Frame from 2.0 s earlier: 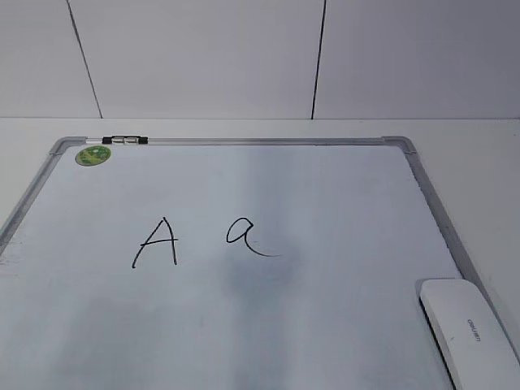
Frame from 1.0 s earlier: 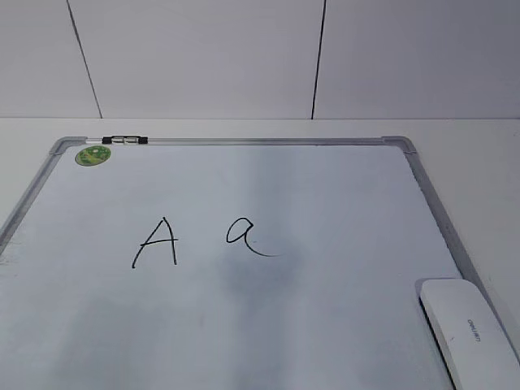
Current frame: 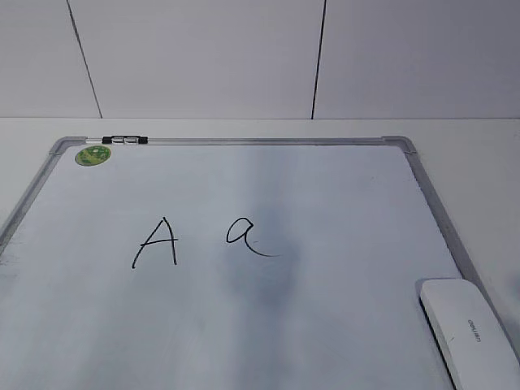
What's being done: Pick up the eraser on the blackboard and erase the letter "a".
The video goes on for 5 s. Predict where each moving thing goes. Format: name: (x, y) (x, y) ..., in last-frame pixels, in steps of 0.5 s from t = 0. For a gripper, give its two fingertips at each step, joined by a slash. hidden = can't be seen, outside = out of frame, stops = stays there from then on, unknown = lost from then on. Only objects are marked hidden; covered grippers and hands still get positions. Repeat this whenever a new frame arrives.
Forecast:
robot's left gripper: outside outside outside outside/(24, 189) (2, 208)/(43, 209) (15, 213)/(48, 215) (20, 221)/(53, 222) (21, 220)/(52, 222) (23, 225)/(54, 226) (26, 231)/(55, 233) (33, 234)/(49, 234)

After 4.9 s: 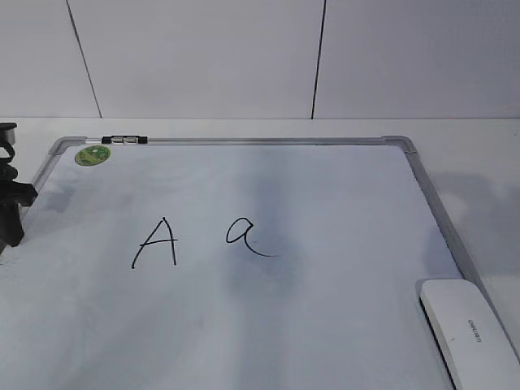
robot's left gripper: (32, 234)/(51, 234) (33, 235)/(43, 235) (34, 234)/(42, 235) (33, 234)/(42, 235) (33, 234)/(41, 235) (33, 234)/(40, 235) (31, 235)/(35, 235) stops
robot's right gripper: outside outside outside outside outside (508, 315)/outside (502, 330)/outside (481, 337)/outside (482, 332)/outside (465, 325)/outside (448, 341)/(516, 328)

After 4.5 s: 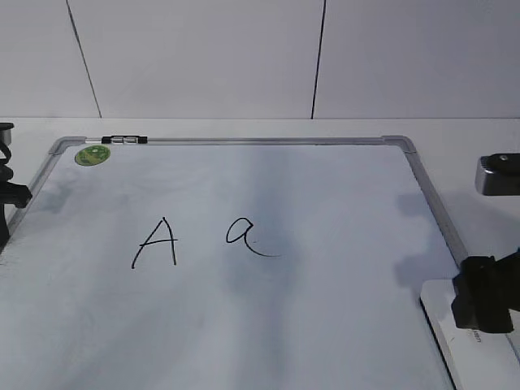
white board eraser: (474, 341) (474, 341) (474, 341) (474, 341) (474, 341) (474, 341) (474, 341) (474, 341) (474, 341) (474, 341) (471, 324)
robot's right gripper: (465, 324)/outside (447, 341)/(515, 328) (443, 336)/(509, 322) (441, 331)/(507, 318) (436, 339)/(500, 325) (434, 345)/(496, 329) (432, 343)/(491, 328) (434, 350)/(487, 337) (436, 350)/(485, 337) (438, 351)/(487, 339) (440, 332)/(491, 321)

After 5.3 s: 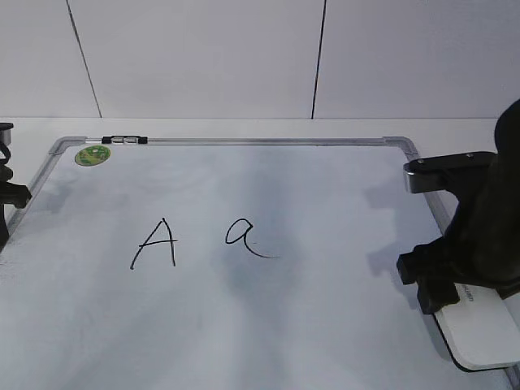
white board eraser: (469, 310) (417, 251) (331, 209) (290, 215) (286, 223) (285, 226) (282, 225) (260, 237) (233, 250) (243, 235) (274, 213)
robot's right gripper: (433, 311)/(482, 298) (381, 254)/(426, 241) (304, 214)/(344, 200) (264, 220)/(300, 201) (263, 230)/(296, 210) (263, 229)/(295, 208) (259, 229)/(289, 208) (243, 239)/(276, 220) (206, 265)/(238, 240) (217, 240)/(248, 216) (269, 211)/(300, 194)

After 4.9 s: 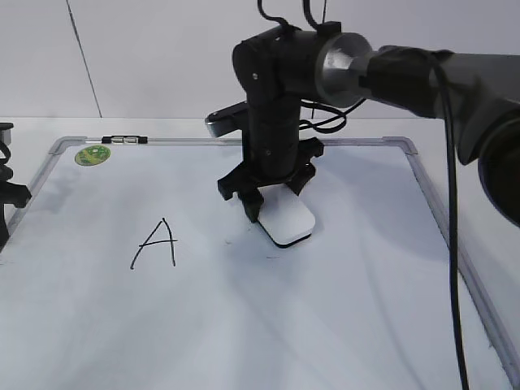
white board eraser: (279, 210) (258, 222) (249, 227) (260, 221) (279, 198) (337, 197) (413, 185) (428, 197) (429, 219) (427, 232) (427, 232)
robot's right gripper: (259, 216)/(289, 198) (264, 213)/(294, 197) (199, 251)/(231, 228) (225, 234)/(256, 212) (256, 206)/(287, 188) (310, 198)/(346, 185) (391, 191)/(431, 183) (401, 192)/(440, 186) (404, 226)/(444, 219) (400, 232)/(447, 225) (402, 212)/(450, 205)

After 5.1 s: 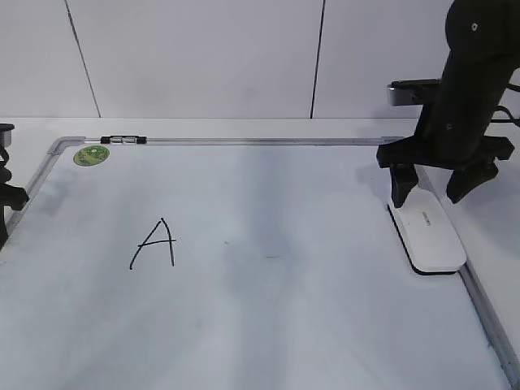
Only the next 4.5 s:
robot's left gripper: (23, 236)/(33, 237) (3, 233)/(36, 237) outside/(22, 159) outside outside outside outside outside outside outside
robot's right gripper: (403, 207)/(451, 200) (406, 196)/(454, 189) (419, 151)/(471, 144) (453, 85)/(510, 80) (518, 88)/outside outside outside outside outside outside

